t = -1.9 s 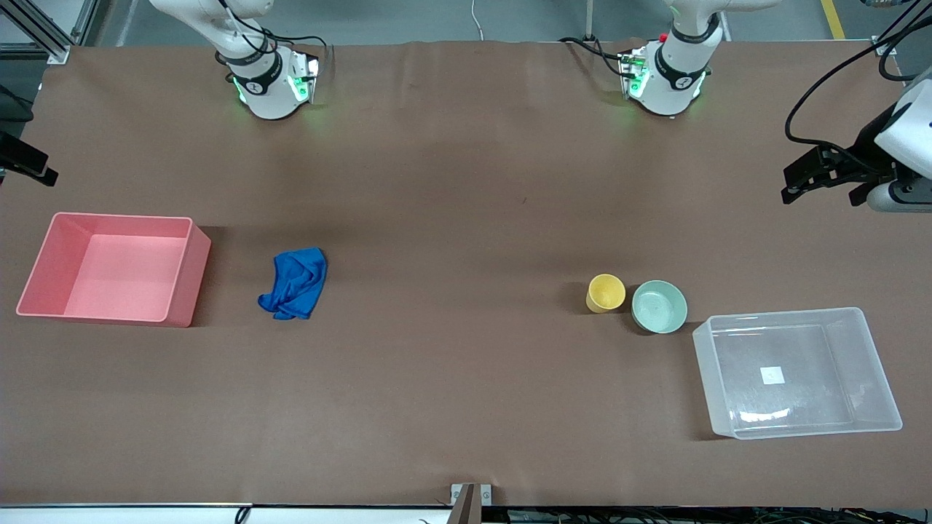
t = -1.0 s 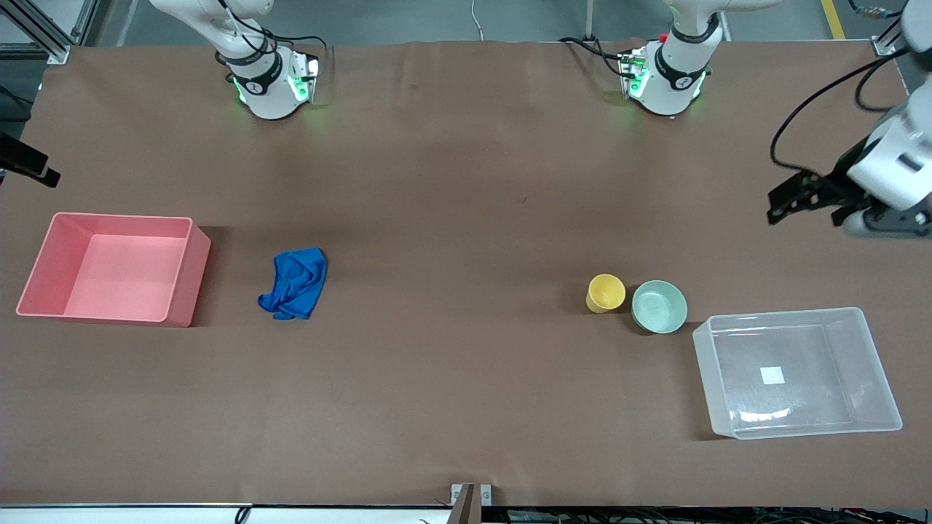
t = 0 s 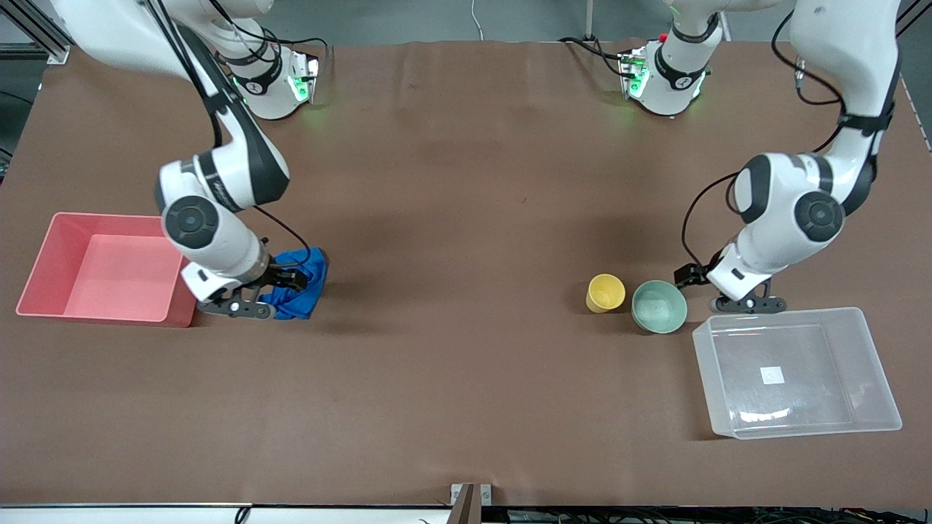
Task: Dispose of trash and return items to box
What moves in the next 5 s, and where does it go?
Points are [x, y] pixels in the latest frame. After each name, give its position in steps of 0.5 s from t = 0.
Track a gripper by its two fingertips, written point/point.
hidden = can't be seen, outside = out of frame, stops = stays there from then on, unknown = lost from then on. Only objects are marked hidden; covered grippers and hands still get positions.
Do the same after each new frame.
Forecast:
blue cloth: [296, 282] [296, 282] [297, 284] [296, 282] [260, 268] [137, 255] [117, 268] [148, 272] stops
mint green bowl: [660, 307] [660, 307] [657, 307] [664, 306] [737, 311] [778, 363] [762, 377] [754, 382] stops
robot's left gripper: [681, 286]/[720, 286] [667, 301]/[699, 302] [672, 312]/[680, 312] [686, 311]/[688, 311] [768, 317]/[770, 317] [806, 372]/[808, 373] [786, 382]/[789, 382] [781, 391]/[803, 392] [794, 361]/[847, 368] [697, 288]/[744, 293] [617, 280]/[656, 286]
robot's right gripper: [254, 282]/[296, 287] [272, 282]/[310, 285] [273, 289]/[305, 291] [291, 289]/[298, 289] [261, 268]/[268, 269] [112, 261]/[119, 261] [106, 274]/[112, 272] [130, 272]/[148, 268] [79, 260]/[126, 261] [17, 206]/[74, 216] outside/[35, 181]

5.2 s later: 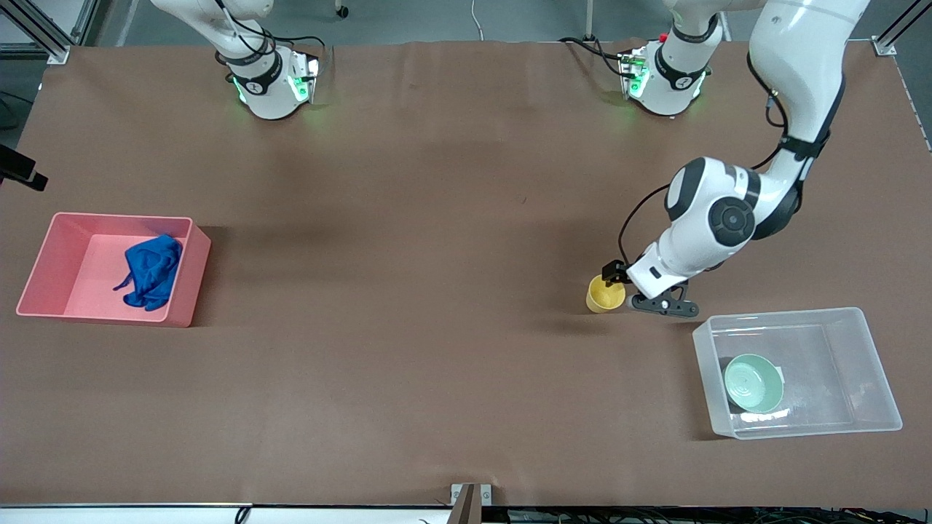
yellow cup: [606, 294] [606, 294] [609, 295] [660, 311] [747, 332] [780, 358] [774, 372] stops
robot's left gripper: [608, 283]/[646, 289] [611, 290]/[629, 293] [623, 298]/[624, 298] [658, 314]/[660, 315] [779, 339]/[780, 339] [804, 366]/[806, 366] [789, 368]/[793, 369] [794, 376]/[831, 384] [835, 329]/[899, 342] [833, 254]/[902, 268] [839, 197]/[910, 207]

